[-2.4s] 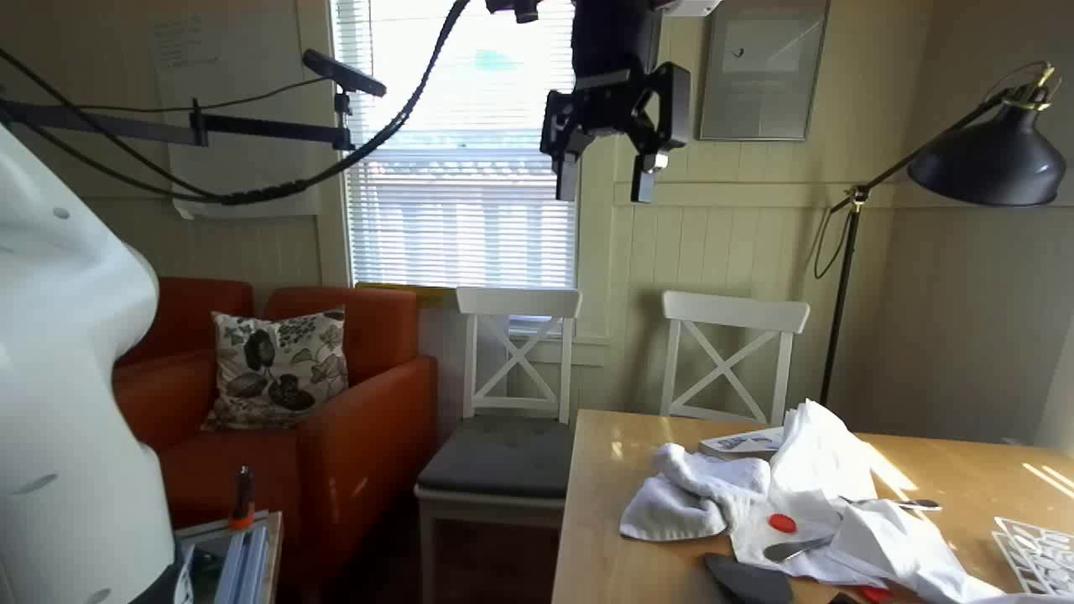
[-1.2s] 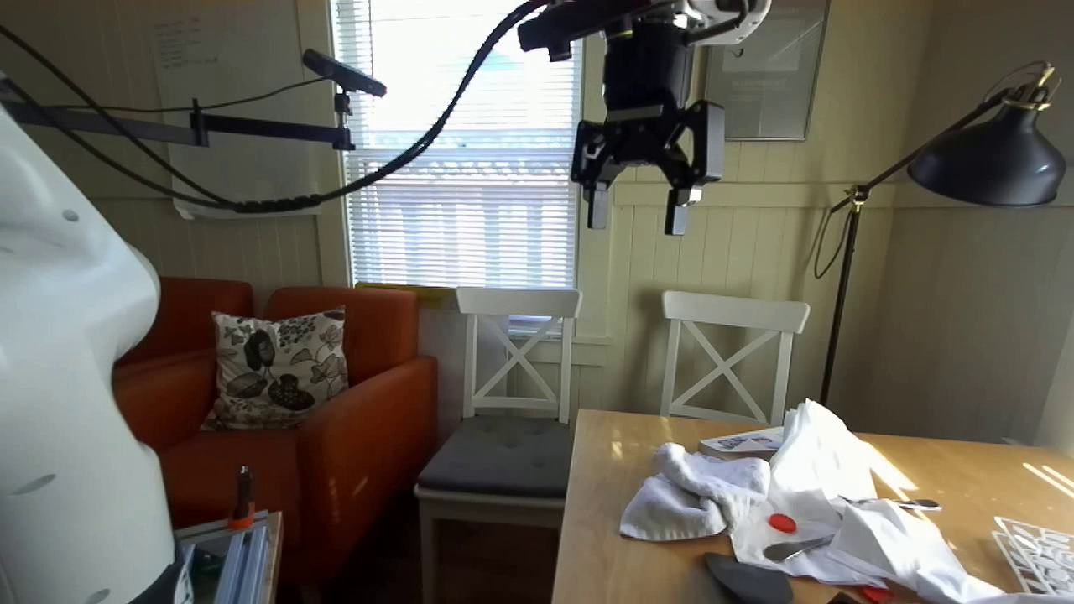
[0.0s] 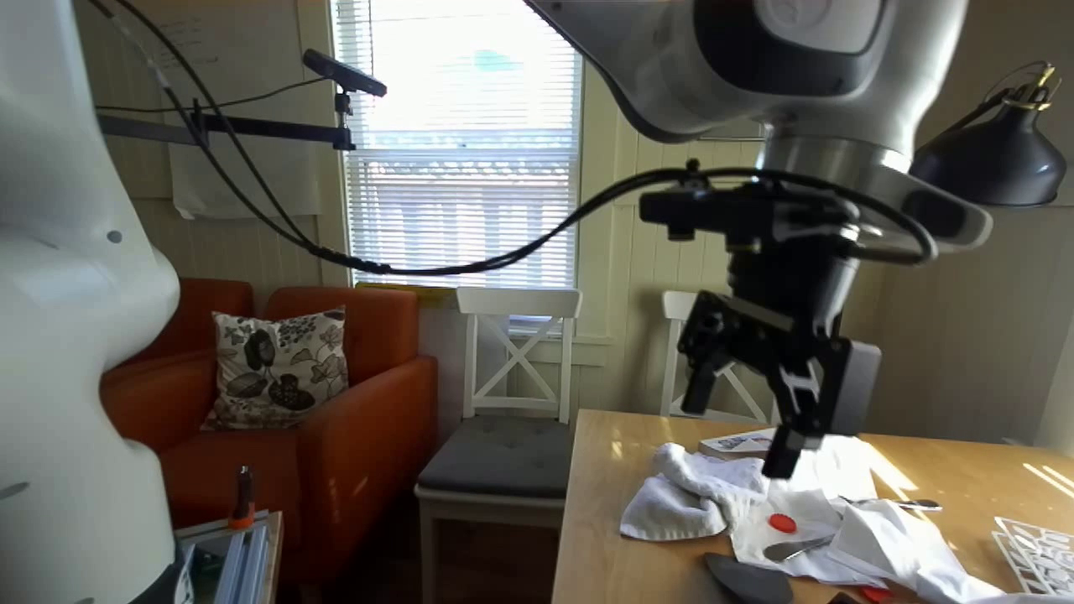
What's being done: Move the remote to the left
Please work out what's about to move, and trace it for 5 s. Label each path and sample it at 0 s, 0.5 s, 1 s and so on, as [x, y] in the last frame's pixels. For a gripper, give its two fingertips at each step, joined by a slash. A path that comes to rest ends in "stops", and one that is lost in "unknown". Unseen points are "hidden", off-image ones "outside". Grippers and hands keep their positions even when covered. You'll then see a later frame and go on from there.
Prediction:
gripper: [771, 472]/[695, 415] outside/[770, 511] outside/[810, 555] outside outside outside outside outside outside outside outside

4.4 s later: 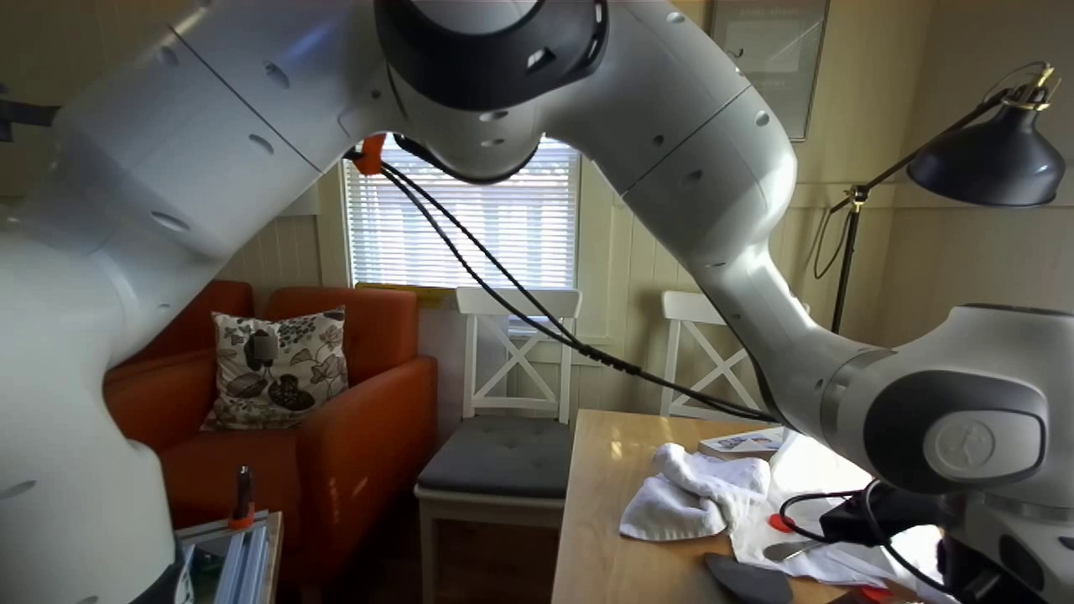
black remote control: hidden hidden hidden hidden hidden hidden hidden hidden [889, 539] [759, 416] [741, 415]
gripper: outside outside outside [920, 570]/[928, 531] outside/[982, 572] outside outside outside outside [809, 469]/[820, 447] [793, 467]/[803, 446]

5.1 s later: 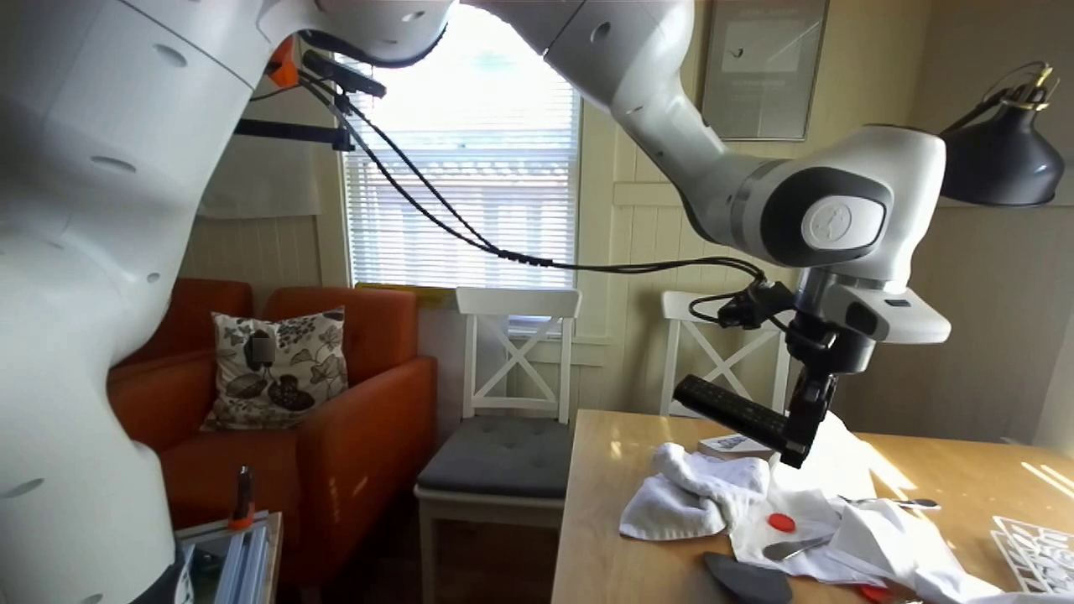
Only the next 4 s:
black remote control: [738, 414] [698, 387] [696, 393] [659, 362] [652, 374] [643, 393] [642, 417] [643, 430] [643, 433]
gripper: [792, 466]/[800, 444] [750, 410]/[744, 394] [746, 409]/[728, 398] [706, 368]/[687, 357] [722, 371]/[704, 359] [682, 403]/[671, 392] [682, 429]/[672, 417] [682, 443]/[672, 431] [687, 435]/[672, 418]

